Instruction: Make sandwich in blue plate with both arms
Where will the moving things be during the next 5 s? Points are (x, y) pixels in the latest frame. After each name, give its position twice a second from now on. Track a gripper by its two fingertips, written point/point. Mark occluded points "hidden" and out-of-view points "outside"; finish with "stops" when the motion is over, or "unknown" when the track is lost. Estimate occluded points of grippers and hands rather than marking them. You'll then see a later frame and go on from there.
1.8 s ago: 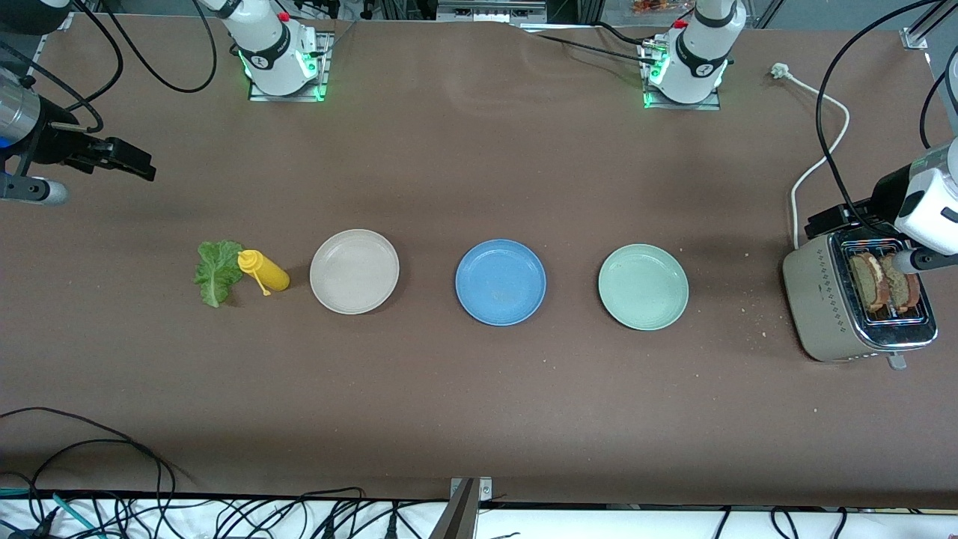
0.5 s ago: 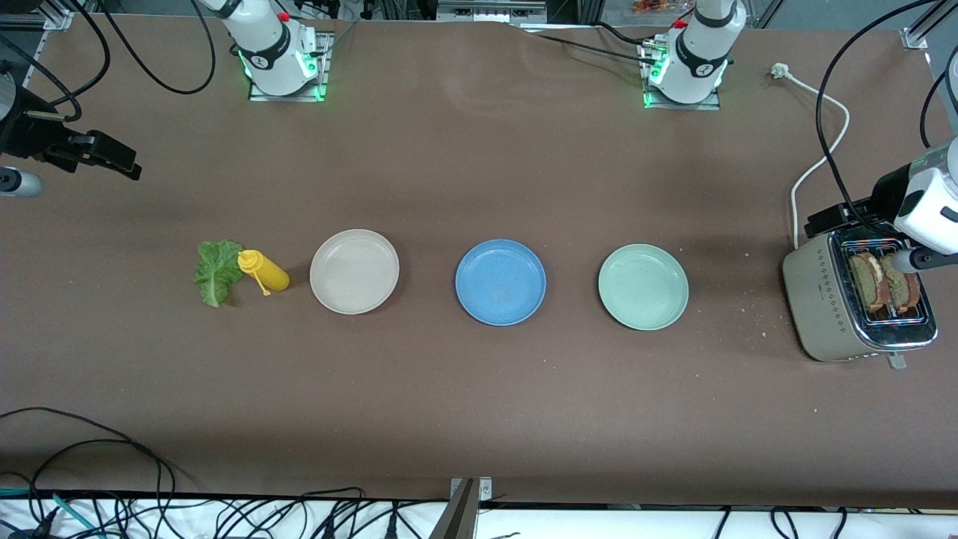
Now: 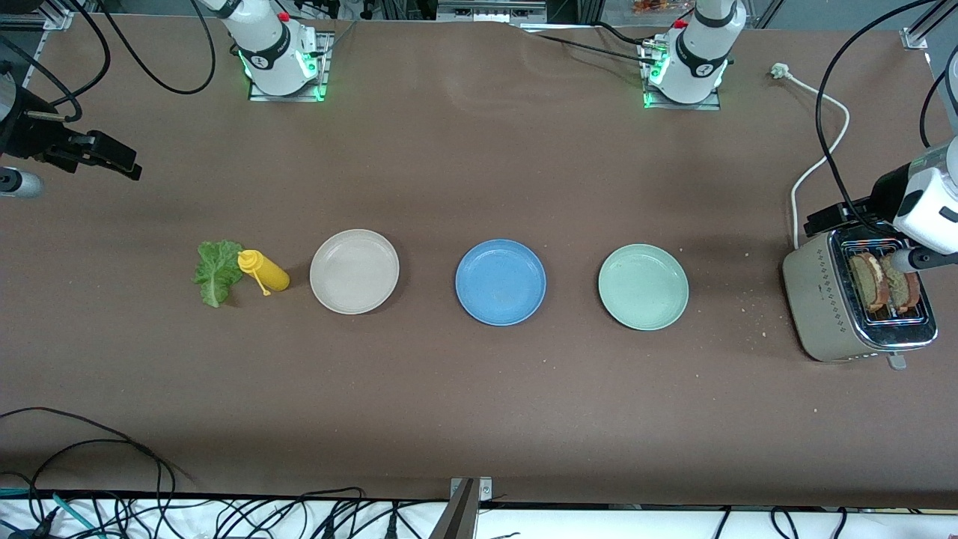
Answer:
robot's left gripper: (807, 229)/(861, 219) (805, 229)/(858, 219) (804, 229)/(857, 219) (803, 229)/(856, 219) (802, 229)/(855, 219) (802, 229)/(855, 219) (801, 228)/(855, 219) (813, 229)/(865, 218) (872, 237)/(923, 225) (859, 267)/(908, 255) (848, 275)/(894, 264)

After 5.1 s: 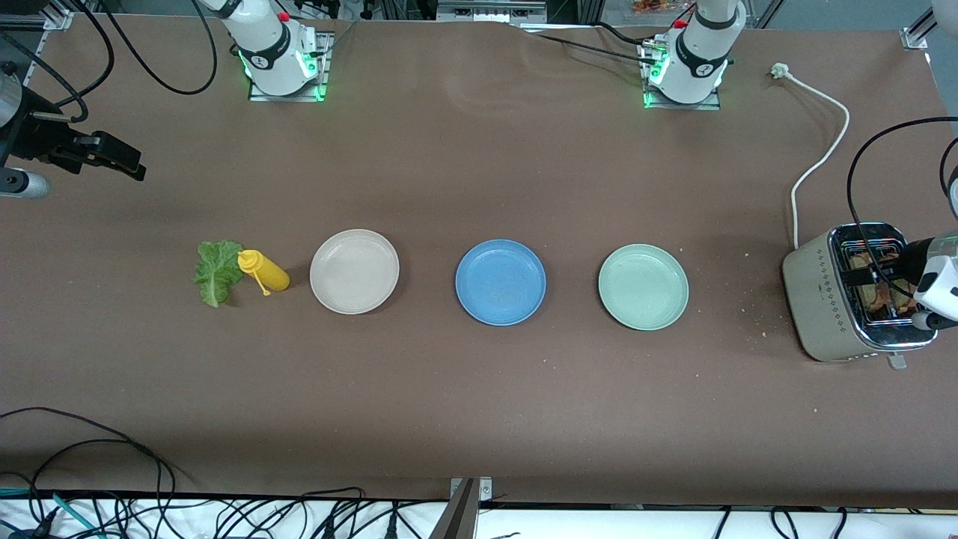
slice of bread: (865, 283) (865, 283) (877, 276) (891, 269) (800, 262) (698, 255) (604, 256) (524, 272) (487, 281) stops
robot's left gripper: (844, 277)/(889, 266) (848, 275)/(880, 268) (862, 272)/(869, 271) (900, 251)/(906, 250) (900, 177)/(905, 176) (742, 205)/(745, 204) (594, 241)/(597, 239) (498, 256)/(500, 254) (486, 263)/(488, 261) stops

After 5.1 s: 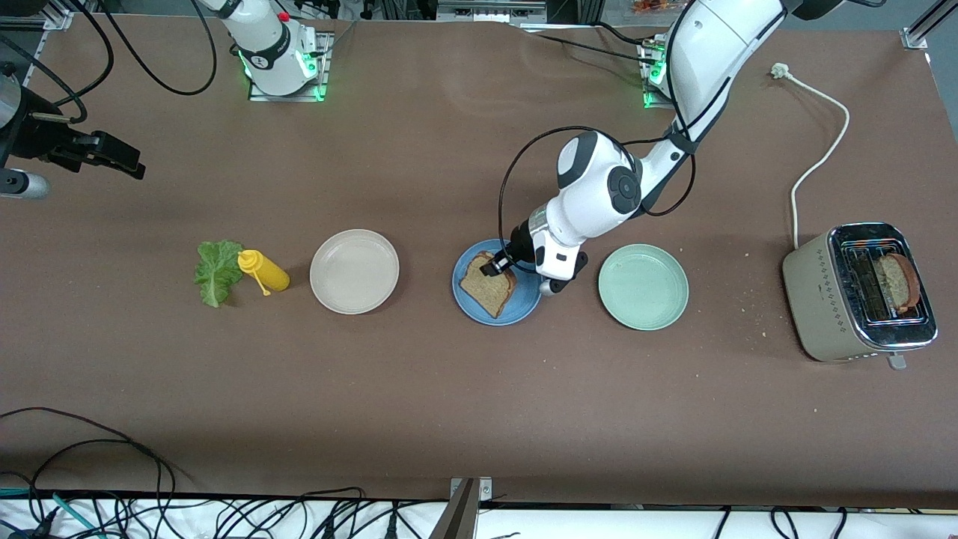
green lettuce leaf: (219, 271) (219, 271) (219, 271) (219, 271) (219, 271) (219, 271) (219, 271) (219, 271) (219, 270) (220, 268) (193, 252)
robot's left gripper: (481, 270)/(491, 261) (485, 269)/(511, 251) (493, 252)/(524, 233) (552, 252)/(588, 231) (665, 251)/(709, 227) (758, 239)/(810, 224) (818, 236)/(871, 224) (819, 232)/(872, 222) (824, 230)/(877, 222) stops
robot's right gripper: (81, 167)/(139, 174) (82, 167)/(141, 173) (84, 167)/(142, 173) (86, 167)/(144, 173) (103, 176)/(158, 183) (100, 209)/(154, 214) (116, 263)/(163, 268) (164, 288)/(205, 290) (189, 279)/(226, 279) (204, 280)/(213, 280) (180, 270)/(186, 270)

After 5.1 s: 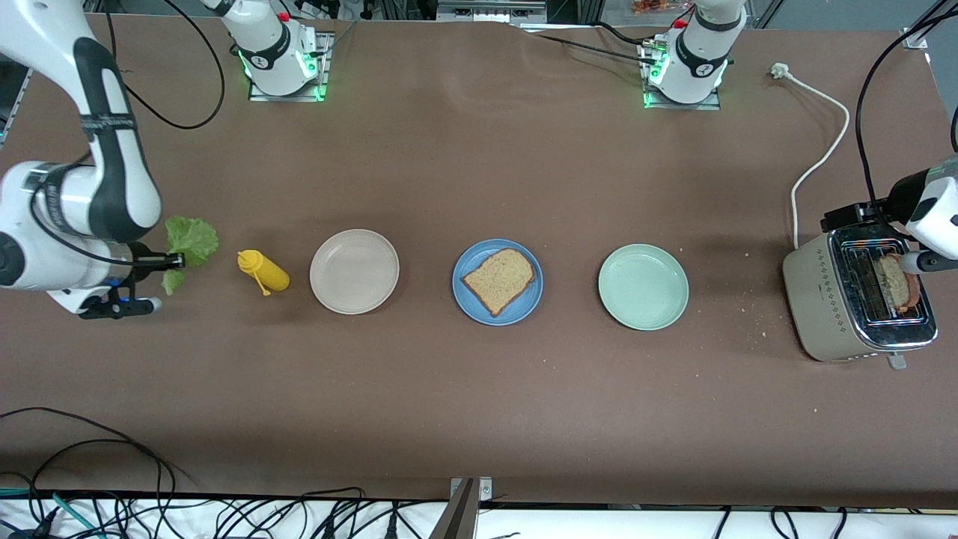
green lettuce leaf: (187, 249) (193, 213) (285, 215) (405, 233) (493, 265) (505, 274) stops
robot's right gripper: (173, 263)/(178, 262) (167, 225)/(174, 225) (253, 222)/(260, 223) (383, 245)/(389, 248) (470, 271)/(475, 275) (483, 275)/(500, 290) (462, 279)/(492, 302) (364, 277)/(409, 288) (242, 281)/(292, 275) (164, 242)/(212, 231) (141, 244)/(183, 224)

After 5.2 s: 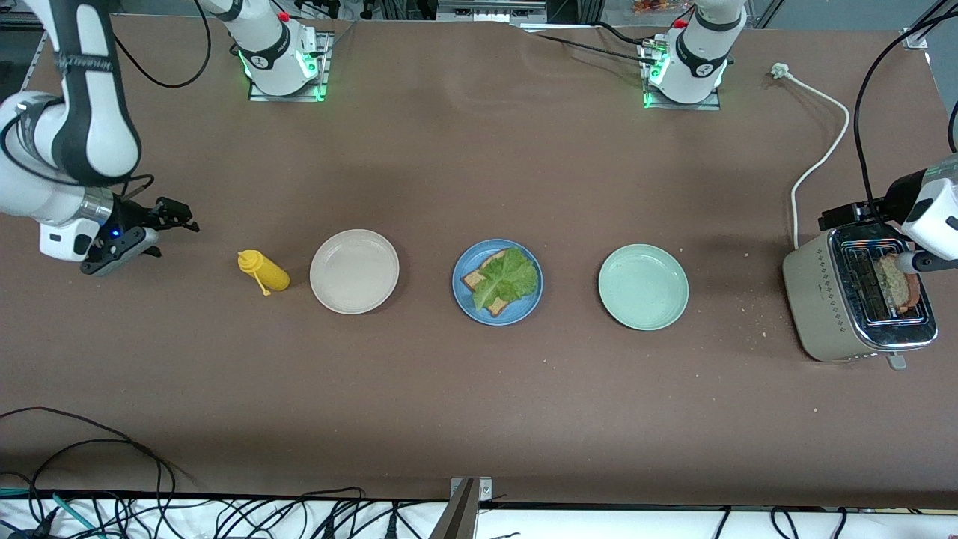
yellow mustard bottle: (265, 271) (265, 271) (265, 271) (265, 271) (265, 272) (264, 278) (272, 297) (324, 292) (364, 271) (388, 254) (403, 251)
robot's right gripper: (157, 251)/(192, 228) (196, 273)/(220, 241) (232, 280)/(246, 242) (253, 279)/(264, 241) (266, 284)/(276, 249) (272, 285)/(276, 273) (279, 301)/(280, 295) (319, 298)/(319, 291) (363, 272)/(364, 266) (394, 258)/(395, 253) (403, 255)/(403, 250)

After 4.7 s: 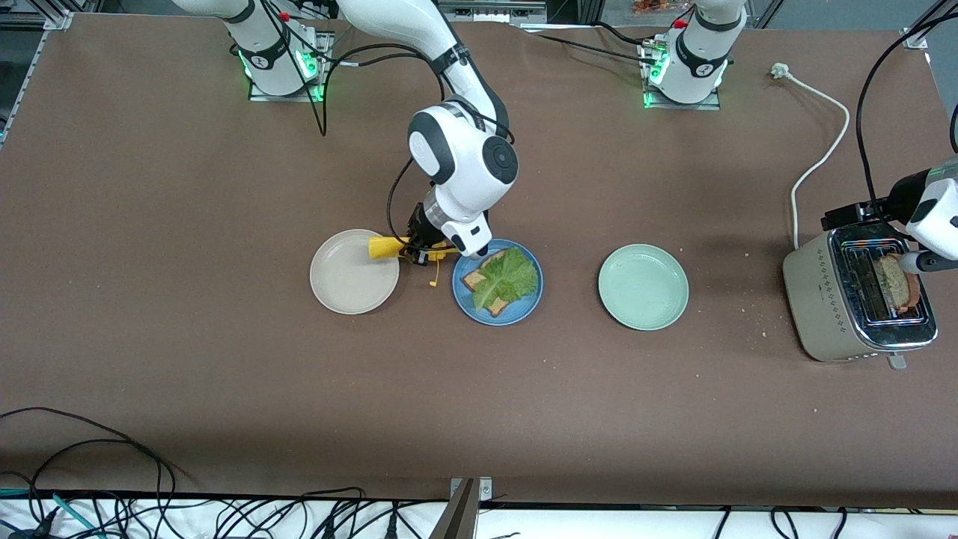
slice of bread: (895, 283) (895, 283) (895, 283) (895, 283) (895, 283) (895, 283) (895, 283) (895, 283) (898, 281) (910, 250) (880, 213)
yellow mustard bottle: (404, 249) (403, 253) (383, 264) (336, 272) (283, 273) (278, 272) (277, 269) stops
robot's left gripper: (824, 223)/(877, 215) (824, 223)/(877, 215) (825, 223)/(878, 215) (880, 220)/(936, 212) (935, 227)/outside (910, 256)/outside (890, 269)/(933, 264) (891, 270)/(911, 268) (901, 269)/(907, 268) (954, 220)/outside (881, 190)/(885, 189)
robot's right gripper: (403, 254)/(403, 249) (401, 257)/(401, 253) (378, 272)/(379, 267) (324, 274)/(324, 269) (294, 272)/(292, 267) (281, 271)/(279, 267) (288, 270)/(285, 262) (278, 284)/(265, 252) (236, 293)/(227, 253) (204, 273)/(202, 234) (176, 250)/(190, 217)

